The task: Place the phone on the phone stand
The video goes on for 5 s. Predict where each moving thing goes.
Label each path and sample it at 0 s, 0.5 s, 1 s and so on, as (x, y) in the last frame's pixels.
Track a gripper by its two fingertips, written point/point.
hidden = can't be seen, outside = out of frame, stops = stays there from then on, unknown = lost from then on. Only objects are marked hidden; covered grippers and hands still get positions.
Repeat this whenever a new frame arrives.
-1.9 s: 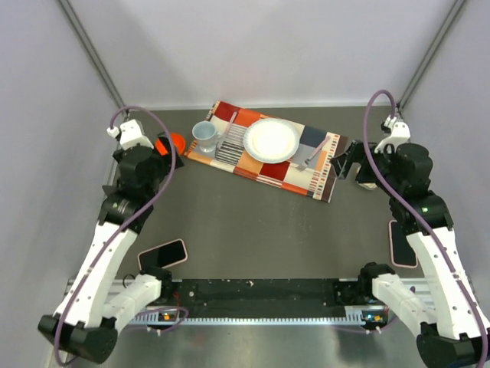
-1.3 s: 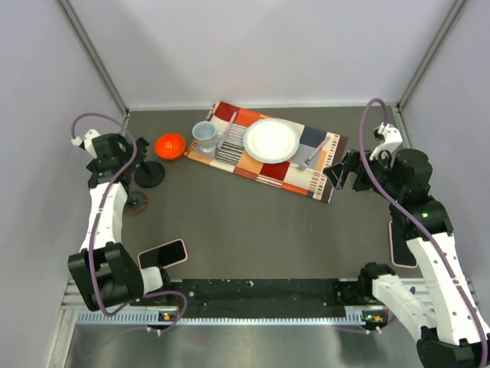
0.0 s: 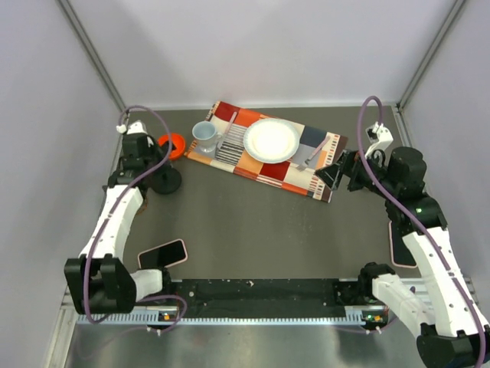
black round-base phone stand: (162, 171) (203, 186) (240, 202) (240, 202) (240, 202) (240, 202) (240, 202) (240, 202) (240, 202) (242, 200) (245, 196)
robot's left gripper: (163, 164)/(168, 161) (212, 190)/(217, 190) (231, 197)/(235, 198) (225, 186)/(244, 192) (172, 189)/(198, 186) (145, 230)/(166, 208) (166, 226)/(179, 204) (186, 206)/(201, 194) (193, 212)/(209, 204) (196, 214)/(211, 207) (198, 214)/(213, 208)
robot's right gripper: (317, 171)/(339, 168) (310, 176)/(331, 172) (309, 179)/(330, 175) (306, 183)/(327, 179) (306, 185)/(328, 181) (309, 186)/(331, 181) (309, 191)/(331, 185) (270, 206)/(284, 194) (246, 190)/(253, 182) (240, 192)/(246, 185) (240, 186)/(242, 185)

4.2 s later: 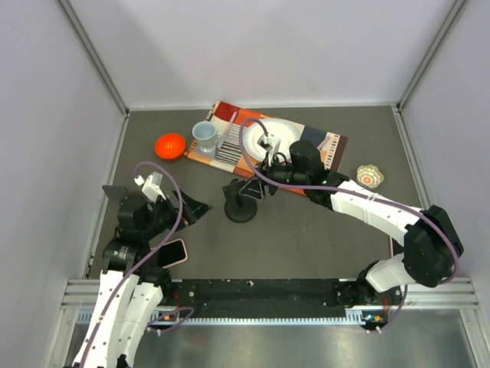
black round-base phone stand: (240, 202) (243, 198) (246, 195) (249, 191) stops
robot's left gripper: (196, 213)/(211, 205) (197, 213)/(212, 207) (199, 214)/(214, 208) (192, 219)/(207, 208) (159, 252)/(172, 228) (161, 259)/(167, 233) (167, 260)/(169, 236) (171, 266)/(171, 242) (174, 266)/(173, 243) (179, 261)/(178, 239) (179, 260)/(178, 238)
robot's right gripper: (240, 191)/(247, 183) (240, 190)/(244, 185) (244, 184)/(246, 182) (249, 178)/(253, 175) (255, 178)/(273, 167) (271, 186)/(292, 172) (281, 187)/(302, 172) stops

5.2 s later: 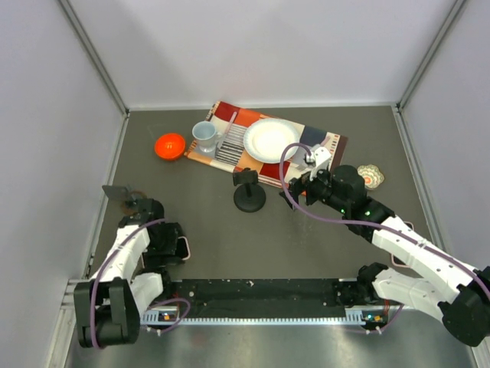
phone in pink case: (166, 251) (197, 240) (225, 230) (222, 233) (221, 233) (220, 233) (220, 233) (219, 233) (218, 234) (223, 232) (244, 239)
robot's left gripper: (182, 261)/(183, 238) (203, 257)/(217, 239) (224, 247)/(243, 237) (217, 246)/(242, 236) (210, 245)/(234, 235) (212, 244)/(235, 233) (213, 245)/(236, 233) (212, 248)/(233, 235) (215, 247)/(230, 236) (218, 247)/(234, 239) (234, 247)/(251, 250)
robot's right gripper: (281, 191)/(302, 176) (281, 191)/(301, 177) (282, 204)/(301, 194) (283, 208)/(303, 198) (287, 209)/(307, 198) (288, 209)/(308, 197) (289, 209)/(309, 198) (289, 211)/(309, 201) (284, 214)/(304, 208) (277, 216)/(295, 214) (261, 219)/(275, 218)

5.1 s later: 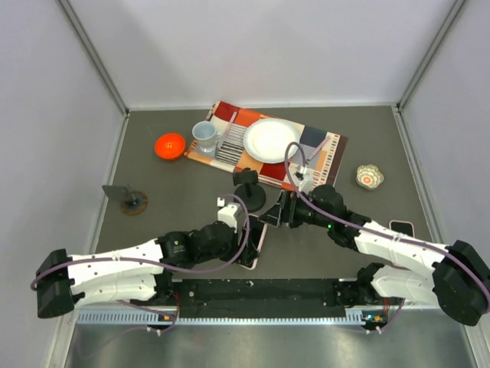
phone in pink case: (252, 241) (261, 237) (270, 233) (274, 233) (271, 232) (268, 234) (265, 239) (266, 242) (266, 246) (265, 245) (273, 237)
robot's left gripper: (240, 249)/(257, 253) (251, 241)/(269, 249) (253, 232)/(269, 240) (256, 231)/(264, 238) (267, 239)/(269, 243) (265, 244)/(265, 245) (262, 249)/(262, 250) (264, 251)/(264, 252) (263, 255)/(263, 256) (262, 251)/(263, 255) (220, 194)/(236, 197)
robot's right gripper: (259, 218)/(272, 216) (268, 222)/(272, 222) (274, 220)/(275, 219) (278, 221)/(278, 221) (275, 217)/(275, 216) (274, 222)/(274, 211) (274, 232)/(273, 223) (274, 232)/(273, 229) (274, 235)/(273, 232) (271, 234)/(271, 233) (291, 219)/(292, 217)

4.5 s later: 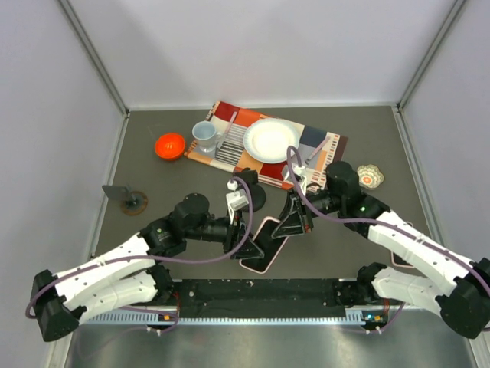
black round-base phone stand: (249, 191) (249, 191) (249, 191) (249, 191) (252, 193) (261, 207) (264, 215) (263, 220) (262, 221) (256, 218) (256, 215)
phone in pink case: (265, 245) (274, 237) (283, 229) (288, 224) (284, 225) (265, 214) (254, 209) (248, 207) (248, 208) (249, 205) (253, 203)
robot's left gripper: (261, 245)/(264, 253) (221, 194)/(236, 196) (225, 183)/(237, 185) (229, 178)/(237, 179) (237, 178)/(237, 178) (246, 191)/(246, 191) (249, 195)/(249, 195) (248, 200)/(248, 200) (246, 199)/(246, 199) (237, 196)/(237, 196) (236, 195)/(236, 195)
robot's right gripper: (271, 234)/(270, 233) (293, 218)/(294, 216) (298, 218)/(299, 216) (298, 218)/(298, 217) (292, 221)/(293, 219) (272, 209)/(272, 207) (258, 199)/(258, 198) (256, 199)/(255, 197) (256, 199)/(256, 198) (258, 198)/(258, 197) (261, 194)/(262, 193)

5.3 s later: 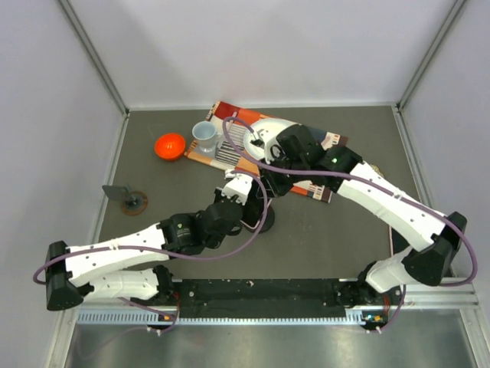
black round-base phone stand: (258, 214) (259, 221) (259, 222) (259, 223) (259, 224) (259, 224) (259, 224) (259, 224) (259, 224) (259, 224) (259, 215)
robot's left gripper: (236, 197)/(236, 197) (236, 205)/(236, 205) (205, 202)/(222, 208) (217, 205)/(239, 216) (233, 204)/(248, 213) (237, 215)/(248, 220) (244, 221)/(251, 223) (242, 220)/(253, 225) (224, 219)/(238, 225) (211, 203)/(227, 210) (202, 208)/(219, 216)
robot's right gripper: (263, 192)/(264, 191) (261, 197)/(262, 196) (261, 199)/(262, 198) (262, 203)/(270, 196) (263, 213)/(273, 203) (260, 202)/(264, 197) (260, 197)/(261, 196) (258, 201)/(261, 193) (262, 209)/(268, 196) (261, 199)/(263, 194) (265, 189)/(265, 189)

